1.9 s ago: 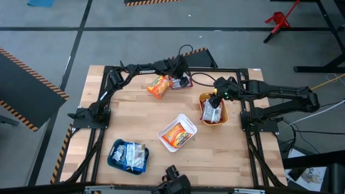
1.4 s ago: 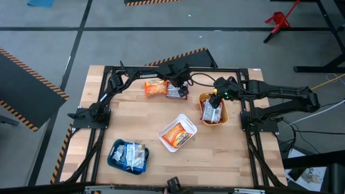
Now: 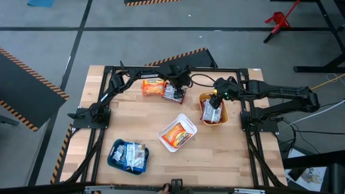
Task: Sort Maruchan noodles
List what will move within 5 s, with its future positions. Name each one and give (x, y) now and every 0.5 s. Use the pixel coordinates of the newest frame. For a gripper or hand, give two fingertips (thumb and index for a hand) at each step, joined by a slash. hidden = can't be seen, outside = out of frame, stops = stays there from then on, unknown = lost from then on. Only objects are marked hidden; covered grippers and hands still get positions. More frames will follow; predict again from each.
dark red and silver noodle packet: (174, 93) (173, 93) (172, 91) (179, 90) (187, 90) (201, 98) (207, 106) (209, 109) stops
human hand: (167, 186)/(161, 191) (165, 189)/(159, 192) (161, 191)/(157, 193) outside outside outside outside outside outside outside outside
robot's left gripper: (183, 86)/(183, 93) (181, 87)/(181, 93) (181, 89)/(181, 89) (182, 88)/(182, 88) (194, 85)/(194, 85) (206, 96)/(206, 96) (216, 98)/(216, 98) (216, 104)/(216, 104) (218, 102)/(218, 104) (194, 96)/(194, 96) (193, 112)/(193, 112)
robot's right gripper: (209, 95)/(216, 88) (209, 95)/(216, 88) (209, 94)/(216, 87) (214, 85)/(221, 78) (221, 80)/(228, 74) (224, 81)/(231, 74) (224, 81)/(232, 75) (225, 84)/(232, 77) stops

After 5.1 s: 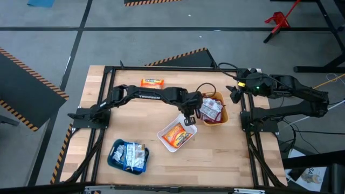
orange noodle packet: (152, 87) (152, 87) (152, 87) (152, 87) (152, 87) (152, 87) (152, 87) (152, 86) (152, 85) (158, 90) (164, 97)
robot's left gripper: (193, 114)/(193, 114) (198, 112)/(198, 112) (205, 102)/(205, 102) (196, 99)/(196, 99) (162, 78)/(164, 80) (142, 88)/(147, 94) (142, 88)/(147, 93) (142, 93)/(147, 98) (146, 95)/(146, 95) (155, 97)/(155, 97) (168, 104)/(168, 104)

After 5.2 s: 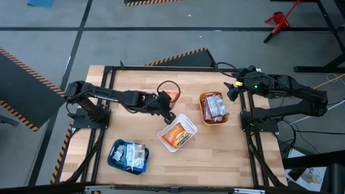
orange noodle packet: (167, 99) (169, 117) (173, 126) (176, 129) (177, 131) stops
robot's left gripper: (171, 109)/(171, 109) (173, 126)/(173, 126) (175, 137)/(175, 137) (174, 144)/(175, 144) (174, 142)/(175, 146) (176, 142)/(177, 146) (165, 113)/(165, 118) (145, 106)/(144, 110) (132, 102)/(131, 105) (130, 98)/(130, 101) (135, 106)/(135, 108)
robot's right gripper: (224, 83)/(231, 75) (224, 84)/(230, 76) (223, 84)/(230, 76) (223, 84)/(230, 76) (220, 92)/(225, 84) (213, 87)/(218, 77) (226, 79)/(231, 69) (229, 87)/(232, 80) (231, 84)/(234, 78) (233, 88)/(236, 83) (217, 100)/(219, 94)

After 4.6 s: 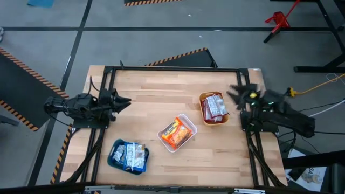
robot's left gripper: (131, 100)/(131, 103) (137, 107)/(136, 110) stops
robot's right gripper: (228, 90)/(231, 85) (217, 100)/(218, 94) (217, 106)/(216, 99) (216, 112)/(215, 105) (216, 110)/(216, 102) stops

